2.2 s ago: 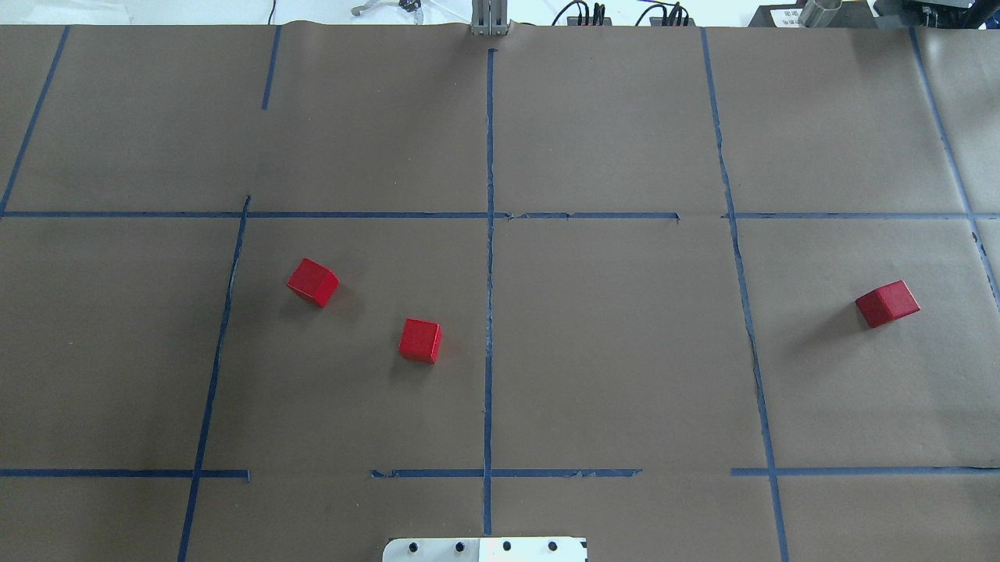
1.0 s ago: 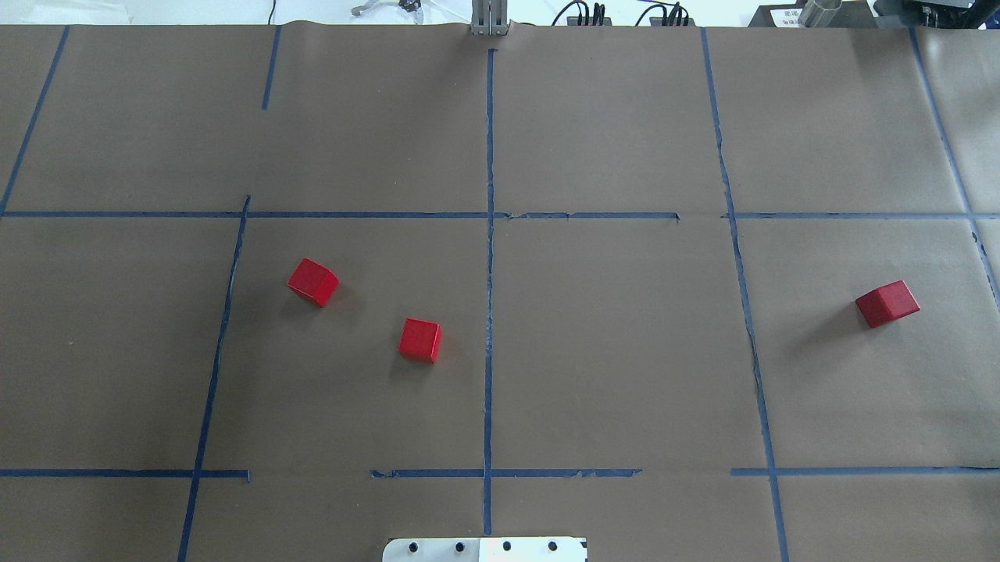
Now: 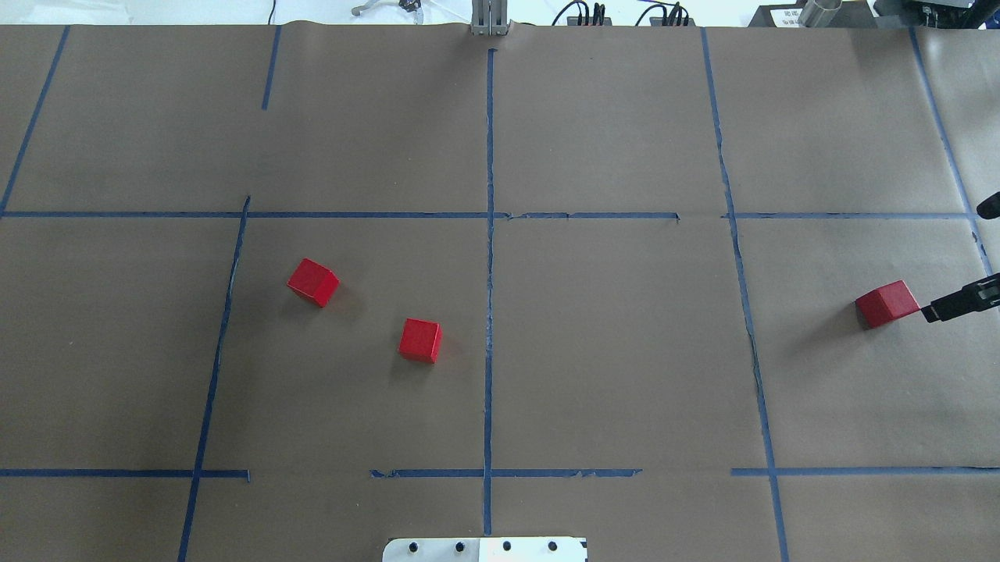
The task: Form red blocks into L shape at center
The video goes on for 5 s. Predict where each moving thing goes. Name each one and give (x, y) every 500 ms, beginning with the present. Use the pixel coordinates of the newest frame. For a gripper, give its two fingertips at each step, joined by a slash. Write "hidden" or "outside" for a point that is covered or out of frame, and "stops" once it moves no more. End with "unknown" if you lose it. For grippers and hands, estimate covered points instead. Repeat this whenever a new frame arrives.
red cube: (887, 303) (887, 303) (887, 303) (884, 302) (824, 300) (694, 304) (608, 319) (506, 339) (499, 336) (491, 333) (486, 331)
robot's right gripper: (927, 313)/(980, 293) (908, 314)/(958, 294) (882, 319)/(929, 298) (876, 317)/(908, 303) (825, 306)/(853, 296) (661, 316)/(691, 312) (529, 340)/(563, 340) (484, 348)/(518, 350) (476, 345)/(510, 347) stops

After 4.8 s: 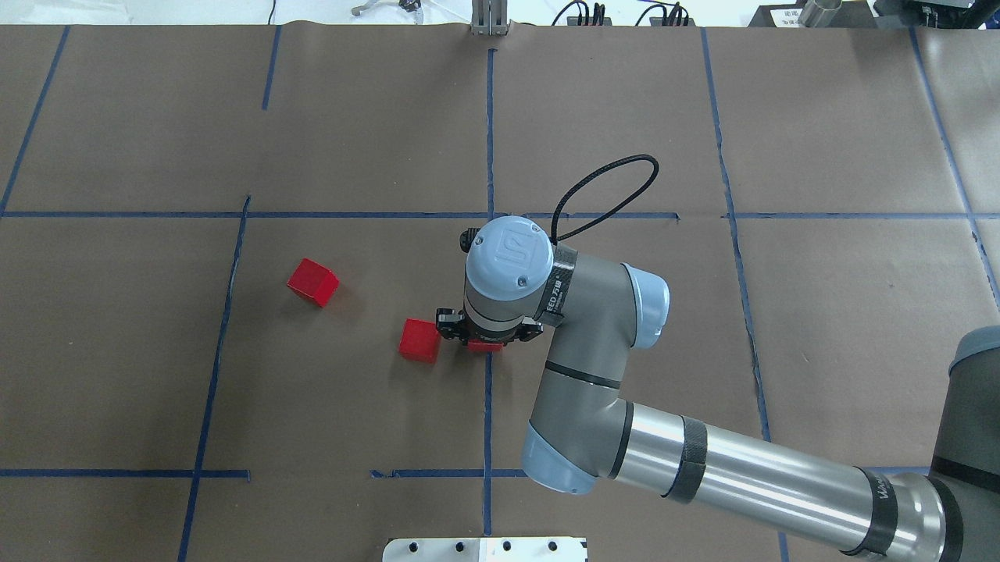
robot's left gripper: outside outside outside outside outside outside (167, 244)/(213, 252) (318, 299)/(371, 305) (375, 345)/(433, 357) (388, 347)/(447, 359) (396, 342)/(452, 350)
robot's right gripper: (474, 340)/(507, 340) (476, 340)/(510, 340) (478, 340)/(515, 340) (465, 338)/(522, 337) (483, 322)/(545, 321) (552, 298)/(615, 302) (643, 294)/(706, 290) (696, 292)/(757, 284) (711, 297)/(772, 287) stops

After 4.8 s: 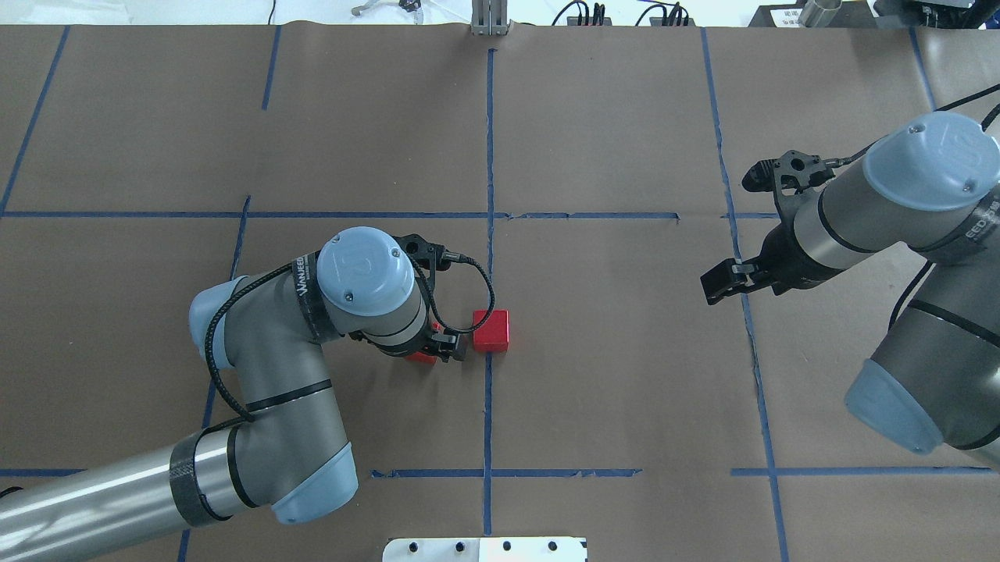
red cube: (420, 340) (420, 340) (412, 323) (422, 294) (434, 273) (475, 273) (482, 285) (486, 291) stops
robot's left gripper: (393, 343)/(451, 352) (398, 340)/(450, 348) (402, 325)/(436, 329) (399, 286)/(433, 289) (431, 272)/(464, 272) (461, 274)/(494, 274) (471, 289)/(504, 288) (474, 294)/(508, 293) (477, 300)/(510, 299) (477, 302)/(510, 301) (467, 302)/(517, 302)

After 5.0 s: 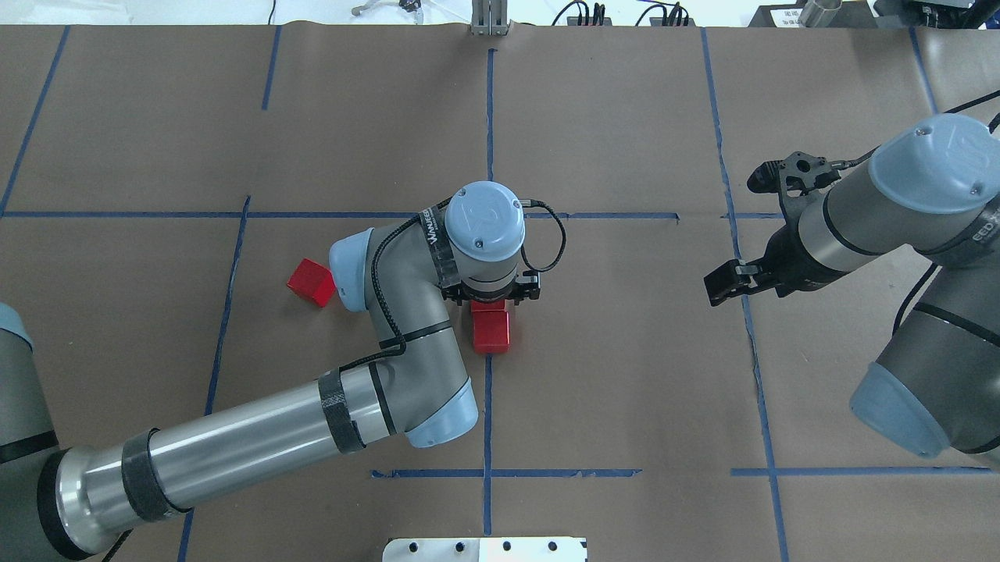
red cube: (312, 283) (312, 283) (312, 283) (312, 283) (312, 283) (312, 283) (312, 283) (312, 283) (317, 281) (353, 270) (394, 283)
robot's left gripper: (467, 302)/(517, 302) (471, 294)/(529, 293) (422, 255)/(480, 256) (327, 240)/(382, 254) (293, 243)/(345, 261) (285, 255)/(337, 274) (295, 263)/(345, 282) (302, 273)/(348, 291) (312, 275)/(341, 285) (339, 269)/(372, 265) (391, 294)/(419, 274)

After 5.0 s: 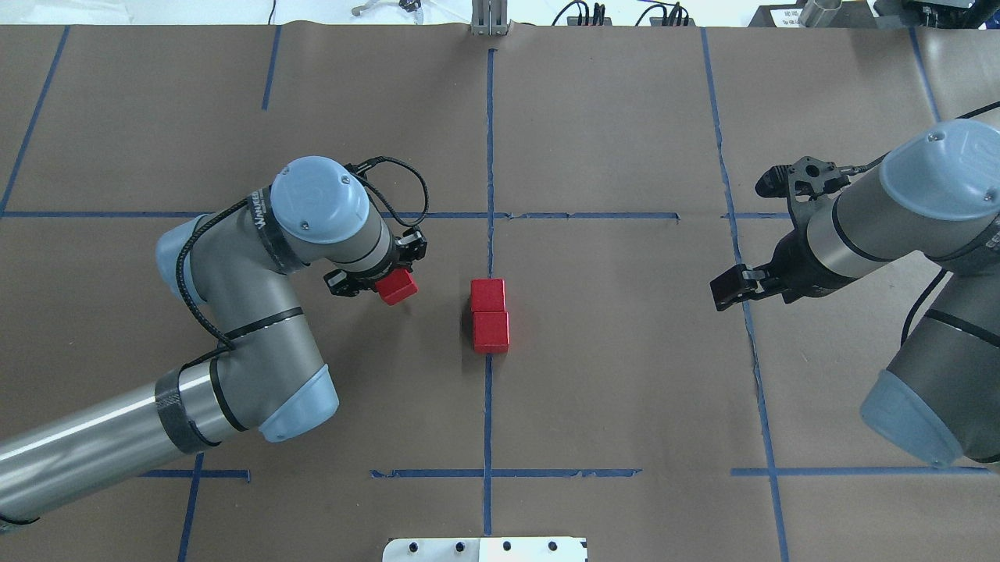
red cube: (394, 283) (413, 298) (432, 302) (434, 299) (433, 301) (437, 303) (443, 301) stops
robot's left gripper: (391, 294)/(419, 274) (408, 320)/(427, 292) (427, 320)/(436, 288) (428, 316)/(433, 283) (429, 323)/(431, 291) (438, 324)/(437, 291) (442, 323)/(439, 290) (445, 321)/(443, 288) (448, 319)/(446, 287) stops

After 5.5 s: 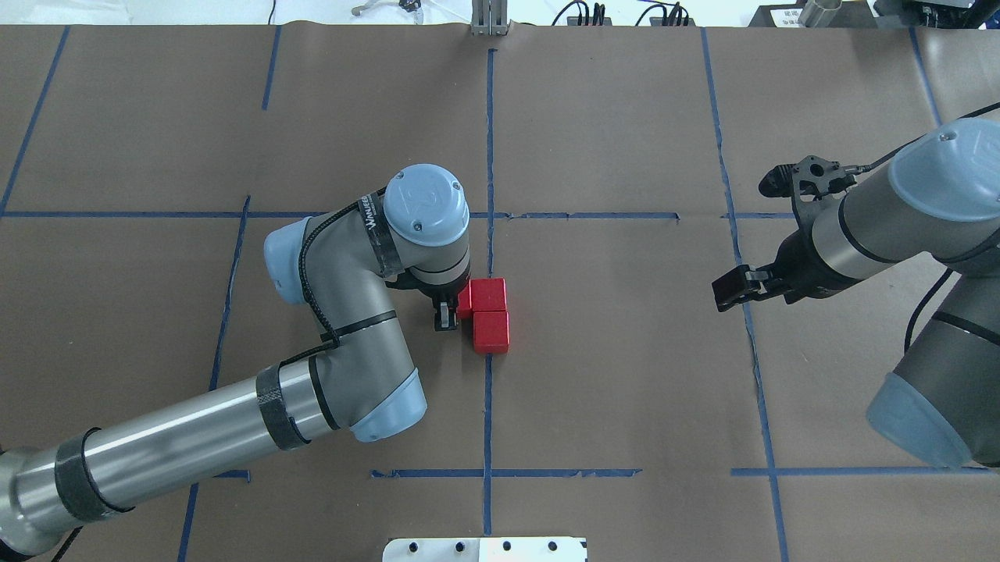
robot's left gripper: (453, 327)/(451, 279) (457, 325)/(454, 270) (427, 314)/(436, 257) (310, 313)/(351, 259) (151, 287)/(215, 249) outside/(16, 232) outside outside outside stops
robot's right gripper: (723, 304)/(786, 296) (723, 304)/(786, 297) (733, 300)/(796, 293) (779, 273)/(844, 272) (859, 242)/(925, 243) (954, 245)/outside outside outside outside outside outside

